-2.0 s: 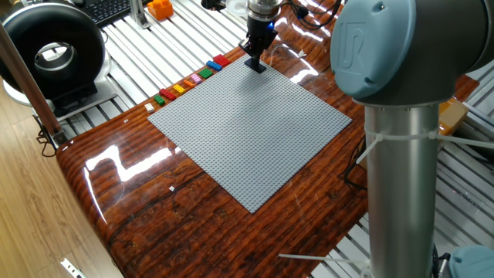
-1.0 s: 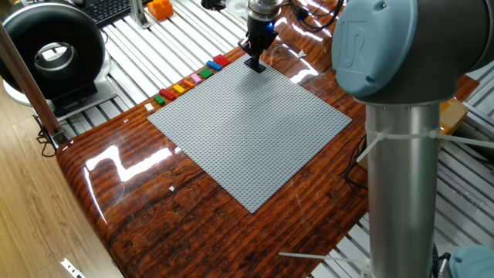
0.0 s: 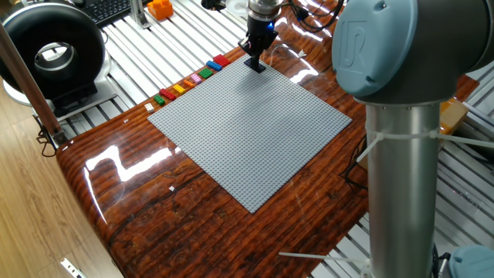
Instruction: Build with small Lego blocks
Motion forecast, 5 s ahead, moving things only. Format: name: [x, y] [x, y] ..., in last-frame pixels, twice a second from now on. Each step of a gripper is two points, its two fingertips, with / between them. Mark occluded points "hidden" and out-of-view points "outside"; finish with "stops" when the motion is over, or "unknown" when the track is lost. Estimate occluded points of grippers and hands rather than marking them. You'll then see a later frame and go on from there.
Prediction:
gripper: [249, 63]/[249, 63] [249, 63]/[249, 63] [253, 64]/[254, 63] [255, 63]/[255, 63] [254, 64]/[254, 64] [252, 66]/[253, 66] [251, 66]/[252, 66] [255, 65]/[256, 65] [257, 65]/[257, 65] [260, 69]/[260, 69] [259, 70]/[259, 70]

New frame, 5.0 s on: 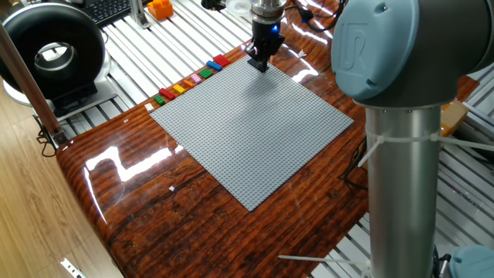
gripper: [261, 69]/[262, 69] [260, 67]/[260, 67] [252, 64]/[255, 63] [239, 60]/[247, 57] [233, 58]/[242, 54] [227, 57]/[235, 53] [221, 59]/[230, 55] [220, 61]/[229, 56] [224, 60]/[232, 56] [228, 58]/[234, 55] [234, 54]/[235, 53]

